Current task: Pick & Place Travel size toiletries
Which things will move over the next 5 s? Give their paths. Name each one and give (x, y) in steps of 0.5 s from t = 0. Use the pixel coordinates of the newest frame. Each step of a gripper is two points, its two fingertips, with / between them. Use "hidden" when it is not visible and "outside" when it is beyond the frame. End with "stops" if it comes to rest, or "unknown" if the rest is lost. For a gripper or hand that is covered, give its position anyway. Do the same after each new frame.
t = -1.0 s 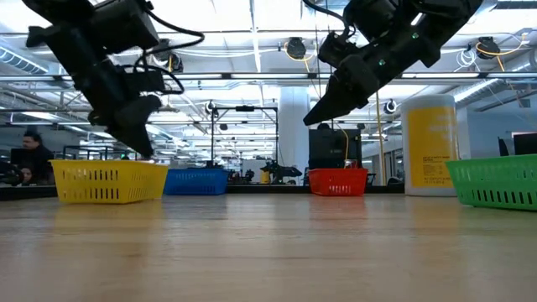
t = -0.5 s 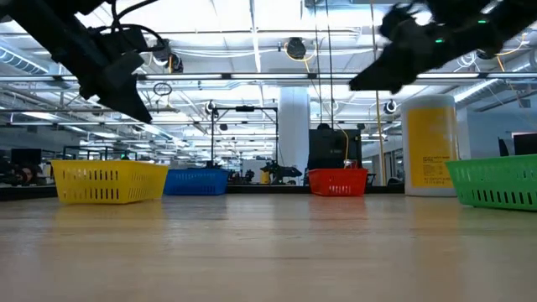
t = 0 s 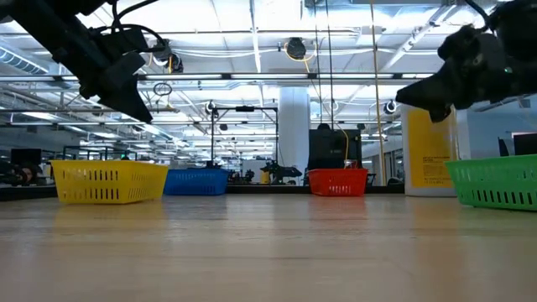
robot's left gripper: (153, 120)/(153, 120) (153, 120)/(153, 120) (152, 121)/(152, 121) (155, 121)/(155, 121) (169, 113)/(169, 113) (143, 71)/(143, 71) (112, 56)/(112, 56) (128, 84)/(128, 82) (114, 60)/(112, 60) stops
robot's right gripper: (399, 87)/(397, 90) (412, 84)/(409, 86) (420, 86)/(420, 87) (417, 95)/(416, 95) stops

